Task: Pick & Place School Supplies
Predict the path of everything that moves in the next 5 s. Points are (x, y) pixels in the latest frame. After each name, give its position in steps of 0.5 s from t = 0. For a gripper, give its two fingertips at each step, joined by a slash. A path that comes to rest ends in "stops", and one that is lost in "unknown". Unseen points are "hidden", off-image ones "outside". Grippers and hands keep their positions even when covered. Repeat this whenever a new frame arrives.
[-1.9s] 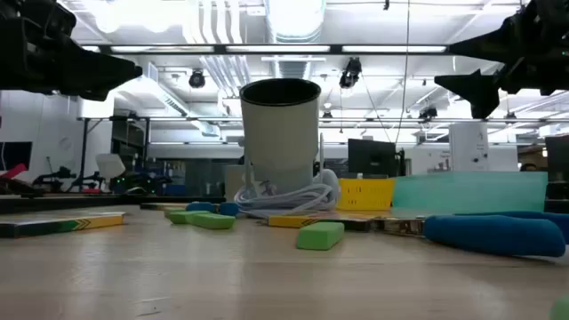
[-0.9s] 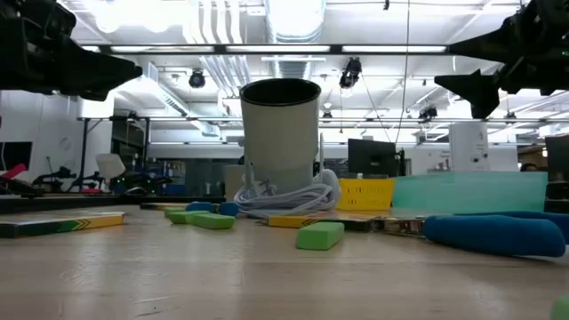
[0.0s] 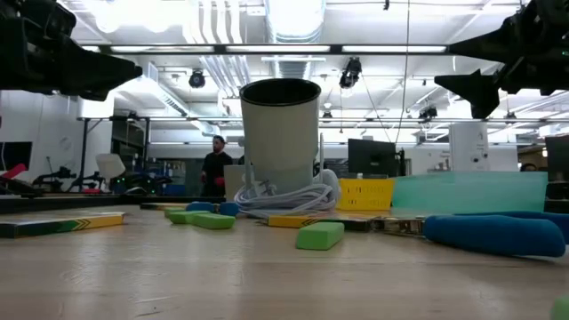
robot's right gripper: (448, 51)/(434, 82) (448, 52)/(434, 82) (448, 52)/(434, 82) (448, 52)/(434, 82) (448, 52)/(434, 82) (448, 52)/(434, 82) (447, 54)/(434, 79) outside/(441, 33) outside/(422, 24) outside/(432, 42) (438, 31)/(436, 74)

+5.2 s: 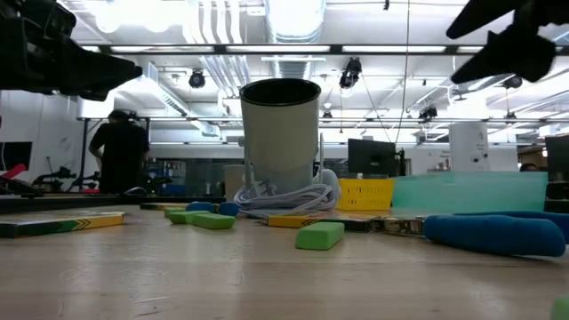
blue-handled pliers: (480, 233) (480, 233) (480, 233) (480, 233) (480, 233) (480, 233) (481, 231) (483, 221) (485, 215) (487, 213) (470, 151)
robot's right gripper: (451, 40)/(457, 83) (461, 116)/(472, 140) (485, 161)/(493, 181) (502, 204)/(521, 221) (518, 225)/(536, 238) (519, 230)/(535, 241) (505, 218)/(529, 236) (535, 246)/(542, 249) (544, 247)/(545, 248) (540, 244)/(541, 244) (467, 124)/(469, 127)

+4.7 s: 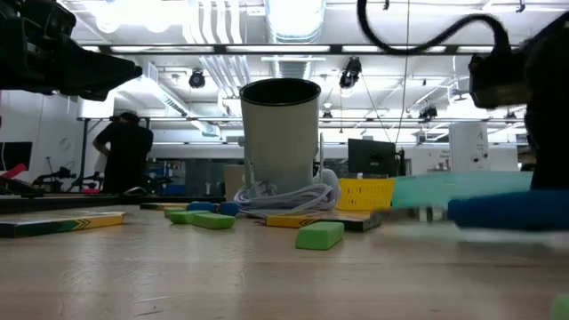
blue-handled pliers: (487, 212) (459, 111) (446, 57) (450, 77) (445, 104) (434, 139) (431, 172) (434, 183) (437, 193) (437, 198) (437, 200)
robot's right gripper: (528, 222)/(529, 222) (455, 86)/(457, 88) (463, 69)/(465, 70) (476, 91)/(478, 91) (468, 110)/(470, 111) (449, 149)/(452, 149) (446, 175)/(448, 175) (453, 193)/(456, 192) (454, 197)/(461, 197) (451, 197)/(463, 196) (444, 184)/(455, 184)

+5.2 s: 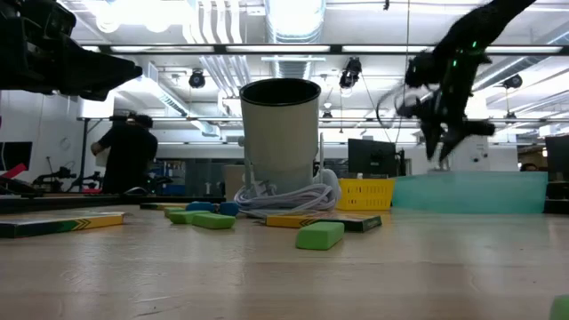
robot's left gripper: (140, 78)/(133, 75) (140, 78)/(133, 75) (140, 78)/(133, 75) (140, 78)/(133, 75) (140, 78)/(133, 75) (140, 78)/(133, 75) (133, 96)/(128, 83) (139, 77)/(136, 63) (141, 87)/(140, 73) (141, 87)/(140, 74) (139, 97)/(141, 81)
robot's right gripper: (426, 156)/(435, 158) (398, 81)/(401, 87) (382, 20)/(382, 29) outside outside outside outside outside outside outside/(353, 2) outside/(351, 8)

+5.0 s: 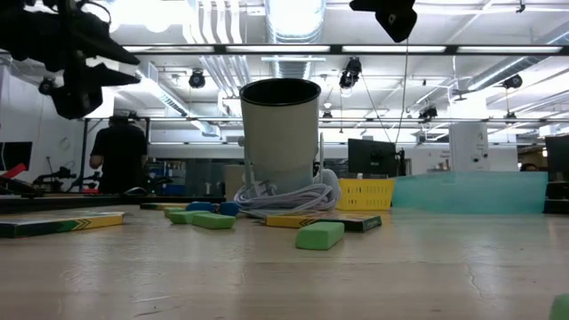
blue-handled pliers: (213, 209) (213, 209) (213, 209) (213, 209) (213, 209) (213, 209) (213, 209) (210, 209) (206, 208) (203, 206) (202, 191)
robot's left gripper: (139, 97)/(141, 81) (138, 112)/(147, 101) (165, 117)/(178, 108) (181, 139)/(196, 130) (186, 170)/(204, 162) (188, 194)/(210, 186) (189, 208)/(212, 202) (190, 213)/(205, 210) (189, 216)/(199, 215) (189, 217)/(195, 216) (191, 201)/(196, 200)

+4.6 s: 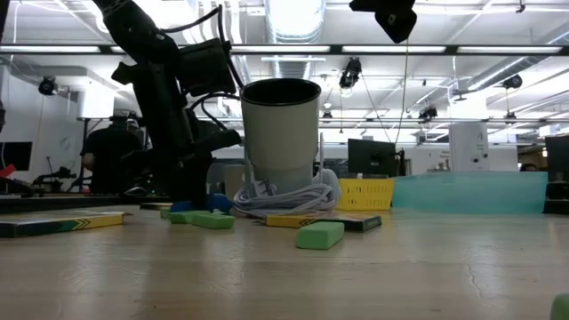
blue-handled pliers: (203, 205) (202, 188) (206, 159) (224, 87) (243, 37) (259, 7) (269, 6) stops
robot's left gripper: (189, 217)/(195, 216) (190, 197)/(195, 196) (199, 161)/(204, 160) (219, 95)/(222, 92) (246, 37)/(248, 32) (267, 1)/outside (279, 1)/outside stops
robot's right gripper: outside/(351, 8) outside/(351, 8) outside/(351, 8) outside/(352, 7) outside/(351, 8) outside/(351, 8) outside/(352, 7) outside/(347, 1) outside outside outside

